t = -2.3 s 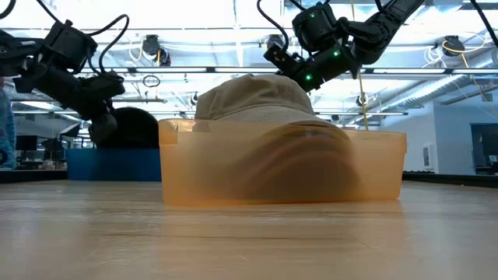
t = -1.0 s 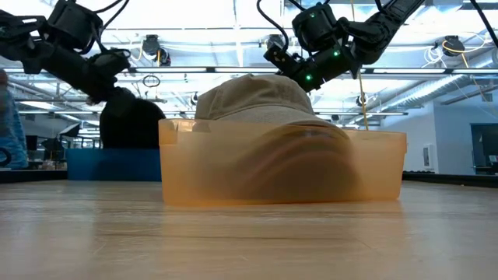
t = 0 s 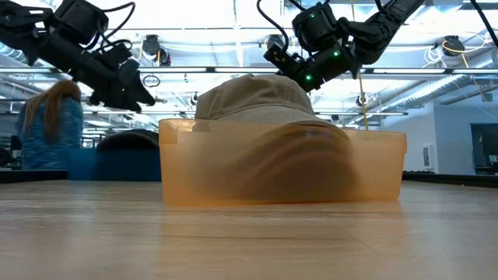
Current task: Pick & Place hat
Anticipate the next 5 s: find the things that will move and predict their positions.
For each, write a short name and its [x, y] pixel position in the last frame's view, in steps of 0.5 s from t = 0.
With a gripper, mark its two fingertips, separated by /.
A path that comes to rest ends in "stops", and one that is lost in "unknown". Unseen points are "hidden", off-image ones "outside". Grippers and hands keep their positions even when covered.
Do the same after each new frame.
robot's left gripper: [143, 109]/[156, 104] [144, 118]/[149, 115] [139, 139]/[141, 140] [130, 143]/[132, 145] [118, 153]/[121, 155] [125, 139]/[128, 140] [135, 128]/[137, 129] [129, 151]/[132, 152] [127, 161]/[130, 163] [138, 142]/[141, 143] [157, 88]/[159, 87]
robot's right gripper: [251, 109]/[251, 108] [251, 109]/[251, 108] [251, 108]/[251, 107] [251, 109]/[251, 108] [251, 109]/[251, 108] [251, 109]/[251, 108] [251, 109]/[251, 108] [251, 109]/[251, 108] [250, 108]/[250, 108] [249, 107]/[250, 106] [252, 60]/[252, 60]

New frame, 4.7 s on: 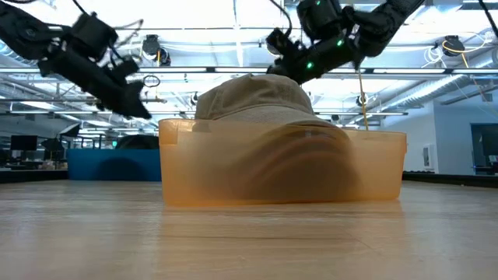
translucent orange bin: [282, 163] [282, 163] [282, 163] [282, 163] [282, 163] [282, 163] [282, 163] [282, 163] [289, 163] [297, 164] [305, 164]
stack of caps with tan top cap: [272, 138] [272, 138] [272, 138] [272, 138] [272, 138] [272, 138] [273, 138] [274, 138] [285, 137] [295, 137] [302, 136]
robot's left gripper: [150, 120]/[153, 120] [159, 73]/[160, 72] [162, 61]/[163, 59] [162, 57]/[163, 55] [164, 54]/[165, 51] [161, 34]/[158, 31] [162, 32]/[159, 29] [163, 38]/[161, 35] stops
robot's right gripper: [248, 95]/[248, 94] [260, 48]/[260, 48] [331, 72]/[329, 73] [381, 100]/[365, 108] [389, 121]/[378, 125] [370, 108]/[359, 110] [385, 138]/[376, 138] [395, 144]/[387, 147] [391, 129]/[389, 138] [420, 101]/[412, 115] [399, 95]/[389, 108]

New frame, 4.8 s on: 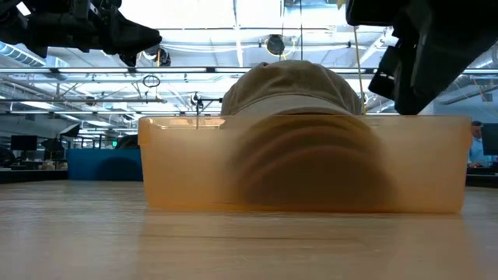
robot's left gripper: [163, 38]/[161, 35] [164, 39]/[162, 36] [164, 40]/[163, 37] [165, 40]/[164, 37] [171, 44]/[171, 40] [153, 33]/[152, 30] [133, 38]/[133, 37] [128, 44]/[128, 44] [133, 69]/[133, 69] [130, 65]/[130, 65] [130, 64]/[130, 64]
robot's right gripper: [420, 95]/[409, 110] [334, 48]/[327, 60] outside [291, 39]/[292, 43] [296, 46]/[296, 51] [327, 37]/[327, 40] [364, 41]/[364, 41] [374, 55]/[374, 55] [374, 68]/[374, 68] [372, 82]/[372, 82] [372, 85]/[372, 85]

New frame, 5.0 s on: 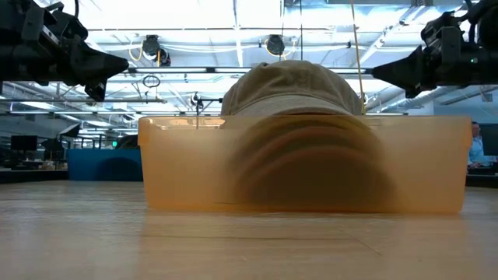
robot's left gripper: [130, 64]/[130, 64] [132, 69]/[132, 69] [133, 74]/[133, 74] [129, 92]/[129, 92] [128, 90]/[128, 90] [126, 91]/[126, 90] [127, 91]/[126, 90] [128, 85]/[127, 84] stops
robot's right gripper: [372, 85]/[372, 85] [372, 82]/[372, 82] [372, 81]/[372, 81] [372, 83]/[372, 83] [375, 88]/[375, 88] [384, 89]/[384, 89] [386, 97]/[386, 97] [379, 102]/[379, 102] stops

